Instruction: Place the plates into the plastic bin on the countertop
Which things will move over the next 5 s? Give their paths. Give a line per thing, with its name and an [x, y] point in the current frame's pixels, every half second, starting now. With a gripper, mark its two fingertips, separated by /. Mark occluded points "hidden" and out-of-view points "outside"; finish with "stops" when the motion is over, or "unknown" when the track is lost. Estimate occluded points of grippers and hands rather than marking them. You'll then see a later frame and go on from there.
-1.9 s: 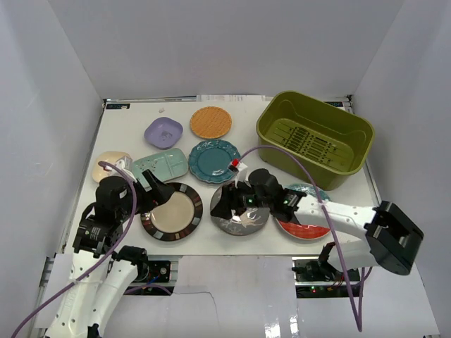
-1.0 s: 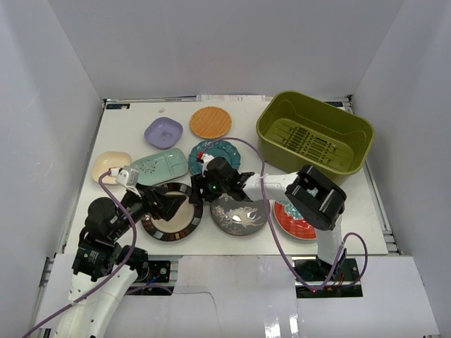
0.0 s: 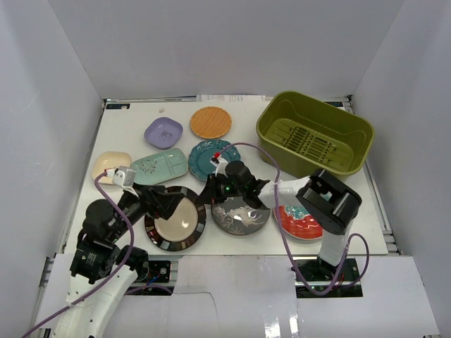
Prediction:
cream plate with dark striped rim: [175, 218] [248, 137] [295, 113] [302, 139] [297, 142] stops
grey reindeer plate: [240, 207] [240, 207] [240, 207] [240, 207] [240, 207] [243, 205] [237, 210] [231, 214] [272, 147] [305, 128] [308, 140]
robot's left gripper: [165, 186]/[183, 192] [153, 171]/[170, 180] [186, 201]/[198, 194] [197, 212]/[210, 204] [210, 209]/[222, 204] [221, 201]/[221, 201] [206, 209]/[206, 209] [205, 211]/[205, 211] [199, 193]/[210, 192] [209, 209]/[221, 208] [230, 219]/[245, 220]
robot's right gripper: [195, 201]/[196, 201] [238, 140]/[239, 140] [333, 116]/[334, 117] [325, 142]/[325, 142] [319, 140]/[331, 151] [299, 144]/[315, 153] [257, 198]/[271, 198] [254, 205]/[256, 205] [266, 147]/[267, 147] [334, 126]/[334, 126] [333, 141]/[333, 141]

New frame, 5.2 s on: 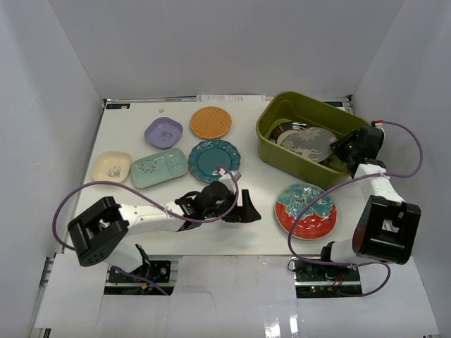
red and teal floral plate: [306, 211] [306, 211] [298, 215] [265, 219] [240, 218] [241, 217] [240, 196] [264, 150] [310, 130] [311, 142] [307, 146]
robot's left gripper: [244, 215]/[260, 216] [265, 209]/[281, 209] [280, 207]/[282, 207] [240, 216]/[242, 215] [213, 211]/[214, 210] [217, 212]/[218, 211] [211, 209]/[218, 206] [175, 180]/[193, 180] [163, 189]/[183, 190] stops
robot's right gripper: [331, 145]/[333, 147] [327, 136]/[342, 151] [309, 144]/[323, 155] [279, 182]/[293, 184] [266, 211]/[279, 212] [259, 215]/[267, 216] [260, 207]/[260, 207] [290, 137]/[291, 138] [329, 137]/[329, 138] [327, 144]/[330, 148] [331, 131]/[347, 145]

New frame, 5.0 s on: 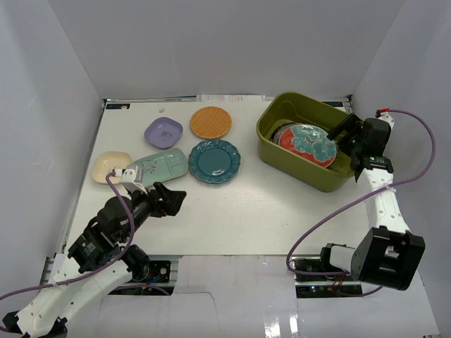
teal scalloped plate: [214, 161] [214, 161] [214, 161] [217, 163] [221, 167] [239, 162] [275, 107] [309, 126] [310, 144] stops
robot's left gripper: [165, 190]/[185, 191] [163, 190]/[184, 191] [161, 190]/[182, 190] [162, 190]/[182, 190] [162, 190]/[183, 190] [159, 189]/[180, 189] [159, 189]/[179, 189] [159, 189]/[180, 189] [160, 189]/[180, 189] [159, 189]/[180, 189] [156, 189]/[177, 187]
robot's right gripper: [331, 131]/[347, 145] [255, 163]/[271, 170] [236, 175]/[247, 184] [227, 170]/[231, 176] [235, 175]/[236, 175] [246, 181]/[246, 181] [296, 116]/[296, 117] [330, 134]/[331, 134] [327, 149]/[329, 152] [328, 138]/[342, 155] [258, 137]/[274, 141]

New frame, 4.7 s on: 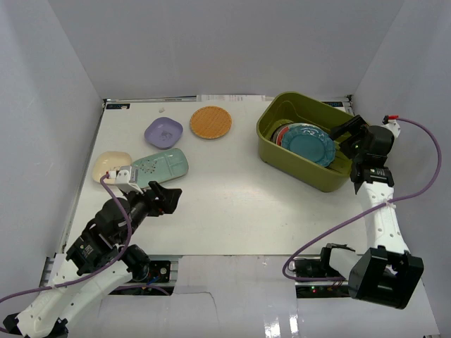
mint green rectangular plate: [159, 168] [159, 168] [159, 168] [166, 172] [194, 157] [295, 119] [317, 130] [311, 143] [308, 141] [304, 138] [304, 138]
robot's left gripper: [159, 189]/[180, 189] [152, 187]/[172, 185] [149, 186]/[171, 184] [150, 186]/[171, 184] [149, 186]/[171, 184] [149, 186]/[171, 184] [153, 186]/[175, 184] [167, 183]/[189, 175] [160, 165]/[177, 152] [146, 154]/[157, 141] [158, 142]/[158, 142]
robot's right gripper: [333, 129]/[349, 145] [220, 158]/[234, 158] [187, 167]/[198, 169] [184, 168]/[184, 168] [221, 169]/[221, 169] [344, 113]/[344, 114] [335, 151]/[336, 152] [328, 147]/[335, 157] [327, 133]/[341, 148] [309, 132]/[325, 141] [307, 136]/[324, 144]

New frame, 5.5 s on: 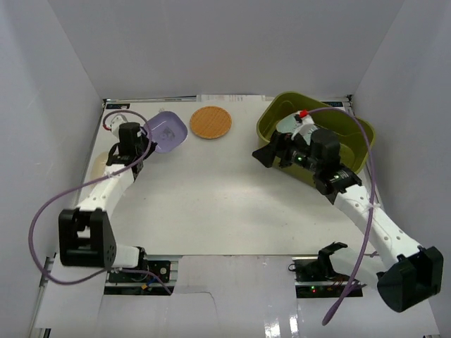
purple square dish: [165, 132] [196, 158] [209, 157] [277, 138] [316, 135] [315, 142] stops
orange woven plate: [211, 123] [211, 123] [211, 123] [211, 123] [211, 123] [211, 123] [211, 122] [206, 127] [206, 151] [233, 150] [274, 132]
robot's left gripper: [153, 143]/[153, 143] [181, 163]/[181, 163] [182, 169]/[195, 167] [176, 181]/[193, 184] [175, 183]/[192, 182] [187, 167]/[199, 158] [194, 139]/[202, 129] [194, 131]/[194, 131] [184, 161]/[184, 161] [190, 175]/[191, 175] [161, 172]/[175, 163]
robot's right gripper: [253, 153]/[269, 150] [217, 155]/[236, 146] [223, 153]/[224, 153] [330, 119]/[331, 120] [320, 126]/[339, 139] [255, 148]/[272, 148] [235, 186]/[247, 179] [230, 191]/[244, 184] [223, 177]/[240, 171] [231, 171]/[234, 171] [298, 133]/[299, 134]

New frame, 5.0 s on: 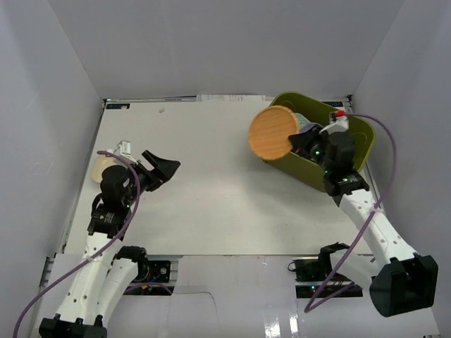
orange woven plate: [273, 132] [320, 136] [319, 142] stops
cream square dish: [111, 168] [111, 168] [111, 168] [117, 166] [136, 156] [178, 159] [196, 161] [277, 137] [321, 131] [320, 139] [320, 139]
robot's left gripper: [164, 171]/[178, 162] [130, 195]/[145, 176] [113, 198]/[122, 177] [107, 189]/[113, 177] [116, 173]/[116, 173] [166, 171]/[166, 171] [173, 179]/[183, 175] [176, 183]/[190, 185] [177, 184]/[191, 187] [178, 185]/[192, 188] [171, 154]/[182, 166]
robot's right gripper: [289, 137]/[290, 137] [332, 142]/[335, 148] [328, 129]/[341, 142] [293, 137]/[306, 141] [245, 158]/[259, 154] [205, 166]/[222, 157] [215, 162]/[216, 162] [312, 120]/[312, 120] [330, 145]/[335, 148] [325, 133]/[343, 145] [300, 153]/[313, 149]

